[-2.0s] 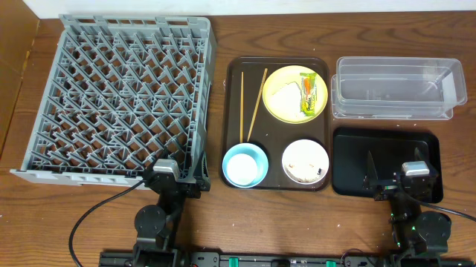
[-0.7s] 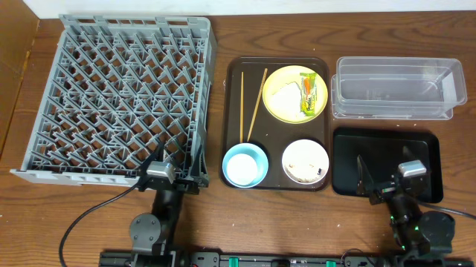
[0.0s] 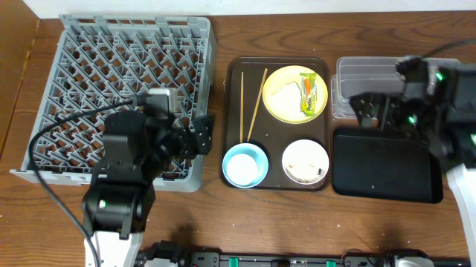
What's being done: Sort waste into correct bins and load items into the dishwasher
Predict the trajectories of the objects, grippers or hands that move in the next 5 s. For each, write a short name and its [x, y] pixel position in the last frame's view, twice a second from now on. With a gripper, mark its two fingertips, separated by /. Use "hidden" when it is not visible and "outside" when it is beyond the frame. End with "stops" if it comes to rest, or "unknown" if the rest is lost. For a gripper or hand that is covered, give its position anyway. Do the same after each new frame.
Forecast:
white paper napkin: [286, 99] [288, 100] [289, 101] [298, 73] [361, 81] [376, 86] hidden [372, 92] [371, 94] stops
green and orange snack wrapper: [308, 94] [308, 94] [308, 94] [308, 94] [308, 94] [308, 94] [308, 94] [319, 93] [345, 91] [367, 89] [366, 88]
robot's left gripper: [177, 111]/[215, 116] [189, 124]/[224, 128] stops
robot's right gripper: [350, 99]/[386, 98] [277, 95]/[306, 87] [279, 100]/[297, 95] [295, 82]/[295, 82] [386, 74]/[386, 74] [350, 63]/[364, 69] [289, 81]/[313, 79] [307, 93]/[307, 93] [365, 53]/[365, 53] [375, 75]/[383, 85] [355, 70]/[371, 78]

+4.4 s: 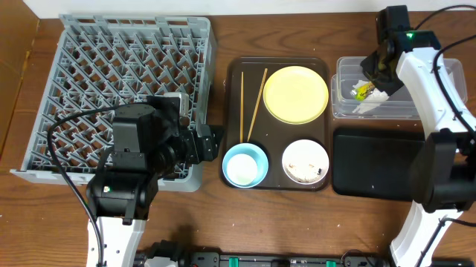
pinkish white bowl: [305, 161] [305, 161] [305, 161] [306, 159] [309, 150] [321, 143] [336, 140] [344, 142] [353, 144] [359, 144] [362, 143]
rice and food scraps: [305, 165] [305, 165] [305, 165] [306, 163] [310, 155] [323, 149] [341, 149] [351, 156] [360, 163] [366, 168] [366, 168]
robot's right gripper: [376, 78]/[381, 83] [371, 62]/[383, 70] [279, 149]/[295, 144] [282, 163]/[290, 161] [291, 161]/[291, 161] [308, 124]/[308, 124] [324, 132]/[324, 132] [355, 139]/[355, 139] [358, 142]/[358, 142] [358, 141]/[358, 141] [363, 139]/[363, 139]

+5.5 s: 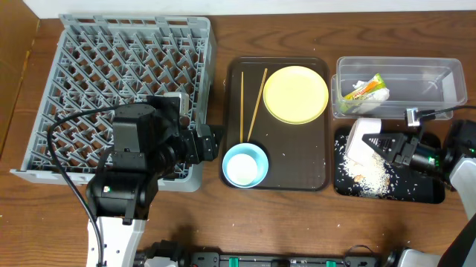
pinkish white bowl: [363, 140] [353, 140] [325, 147] [307, 152] stops
white cup: [242, 168] [242, 168] [242, 168] [242, 168] [242, 168] [244, 167] [245, 165] [262, 131] [254, 140] [250, 142] [232, 120]
robot's left gripper: [189, 124]/[225, 128] [189, 124]/[225, 128] [189, 124]/[225, 128] [189, 124]/[225, 128] [189, 126]/[225, 130] [168, 131]/[204, 128] [166, 130]/[191, 123] [197, 123]/[202, 122] [236, 141]/[238, 146] [247, 148]/[248, 154] [242, 136]/[246, 144]
robot's right gripper: [363, 137]/[363, 137] [357, 137]/[357, 137] [305, 150]/[305, 150] [286, 160]/[295, 157] [274, 131]/[300, 121] [250, 157]/[267, 150] [254, 161]/[254, 161] [275, 109]/[275, 109] [254, 129]/[254, 129] [250, 128]/[250, 128] [257, 126]/[262, 105]

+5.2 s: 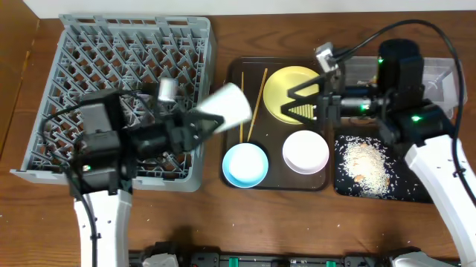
white cup: [224, 109] [157, 106] hidden hidden [99, 159] hidden hidden hidden hidden hidden hidden
robot's left gripper: [215, 118]/[224, 122] [112, 136]/[131, 122] [75, 163]/[91, 141] [70, 169]/[88, 140] [106, 127]/[134, 107] [166, 113]/[208, 122] stops
robot's right gripper: [281, 109]/[288, 95] [283, 138]/[314, 132] [280, 139]/[312, 130] [282, 143]/[314, 134] [274, 129]/[308, 119] [269, 120]/[304, 108] [279, 118]/[315, 106] [368, 90]/[422, 81] [387, 149]/[434, 153] [383, 149]/[428, 153] [383, 149]/[428, 153]

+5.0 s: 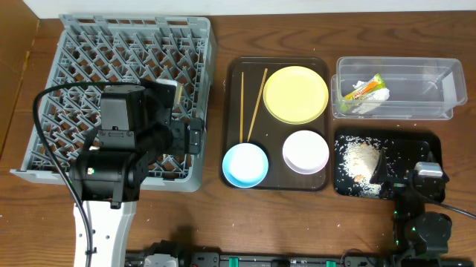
wooden chopstick: [242, 108] [242, 108] [242, 108] [242, 108] [241, 108] [230, 107] [196, 99] hidden hidden hidden hidden
wooden chopstick: [257, 105] [257, 105] [257, 105] [257, 105] [257, 105] [257, 105] [257, 105] [257, 105] [257, 105] [258, 105] [245, 102]
robot's left gripper: [163, 112]/[205, 122] [186, 101]/[224, 109] [228, 107]/[256, 114] [235, 99]/[251, 103] [240, 106]/[245, 106] [237, 95]/[238, 95] [189, 90]/[191, 91] [184, 95]/[196, 97] [239, 94]/[252, 98] [253, 114]/[263, 118] [254, 116]/[255, 117]

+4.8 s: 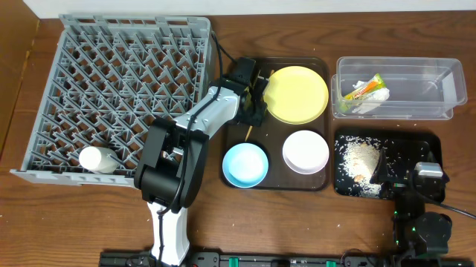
pinkish white bowl: [306, 152] [306, 152] [306, 152] [306, 152] [306, 152] [306, 152] [304, 150] [280, 120] [204, 84] [164, 72] [159, 73]
wooden chopstick: [260, 105] [223, 97] [187, 88] [189, 99] [191, 108] [191, 108] [191, 108] [191, 108] hidden [191, 108] [191, 108]
robot's left gripper: [256, 116]/[258, 117] [226, 90]/[227, 91] [185, 93]/[186, 94] [180, 99]/[196, 102] [223, 114]/[240, 117] [277, 127]/[293, 132] [288, 150]/[300, 153] [282, 141]/[284, 142] [174, 80]/[175, 80] [142, 68]/[143, 68] [143, 69]/[144, 69]

